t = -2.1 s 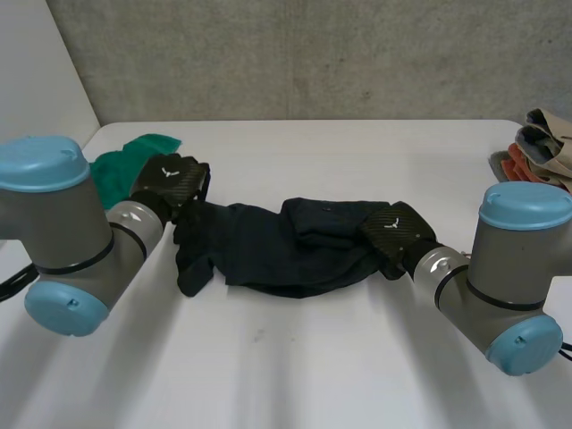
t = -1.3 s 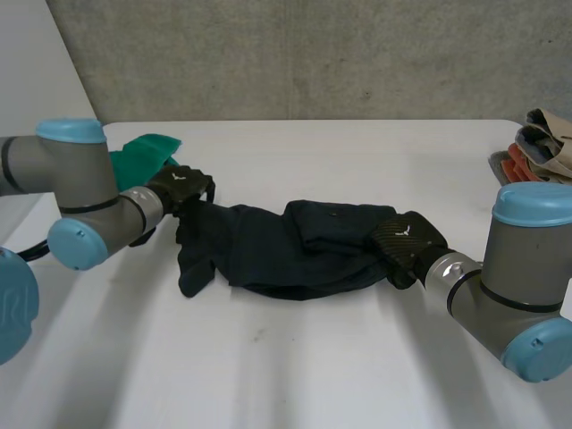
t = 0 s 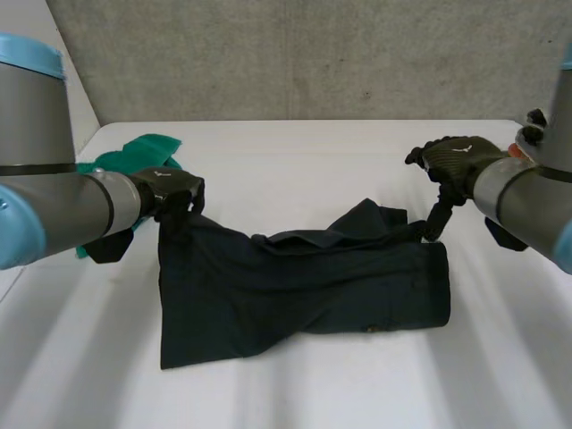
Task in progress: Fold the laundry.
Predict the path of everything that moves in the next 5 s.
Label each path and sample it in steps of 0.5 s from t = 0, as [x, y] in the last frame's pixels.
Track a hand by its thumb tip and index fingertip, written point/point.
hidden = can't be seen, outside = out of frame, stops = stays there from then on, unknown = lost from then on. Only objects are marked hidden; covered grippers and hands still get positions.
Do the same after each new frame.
dark navy shorts: [299, 284] [301, 297] [301, 253] [294, 98] [270, 183] [292, 227] [295, 201] [296, 145] [316, 235] [328, 256] [326, 258]
left robot hand: [177, 229]/[196, 214] [170, 237]/[189, 218] [172, 243]/[189, 223] outside [161, 170]/[170, 150] [162, 251]/[176, 231] [177, 123]/[190, 100] [197, 222]/[209, 198] [189, 317]/[218, 259] [195, 280]/[230, 219] [203, 216]/[226, 182]
right robot hand: [430, 237]/[408, 162] [456, 305]/[438, 267] [444, 342]/[424, 295] outside [399, 193]/[387, 177] [432, 262]/[412, 240] [431, 156]/[416, 136] [426, 232]/[411, 218] [456, 298]/[432, 277] [477, 336]/[449, 311] [476, 336]/[450, 310]

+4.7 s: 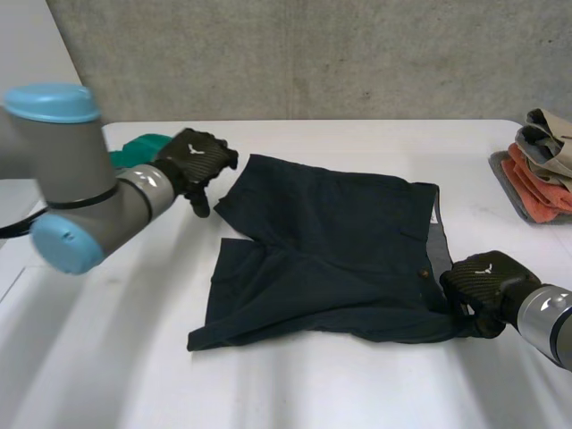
dark navy shorts: [329, 256] [324, 259] [322, 262] [322, 262] [321, 262] [322, 286] [323, 303] [319, 261] [317, 236] [319, 236] [328, 239]
left robot hand: [203, 214]/[234, 165] [204, 218]/[221, 193] [191, 235]/[213, 194] [199, 360]/[233, 294] [204, 354]/[232, 300] [191, 373]/[227, 327] [180, 376]/[223, 332] [195, 255]/[221, 198] [212, 222]/[228, 171] [213, 268]/[233, 232] [196, 243]/[218, 188]
right robot hand: [477, 332]/[452, 307] [475, 338]/[448, 311] [464, 330]/[433, 298] [445, 314]/[415, 270] [440, 334]/[407, 283] [456, 371]/[423, 328] [464, 379]/[435, 341] [422, 260]/[405, 206] [415, 232]/[402, 170] [440, 288]/[423, 241] [413, 266]/[395, 233]

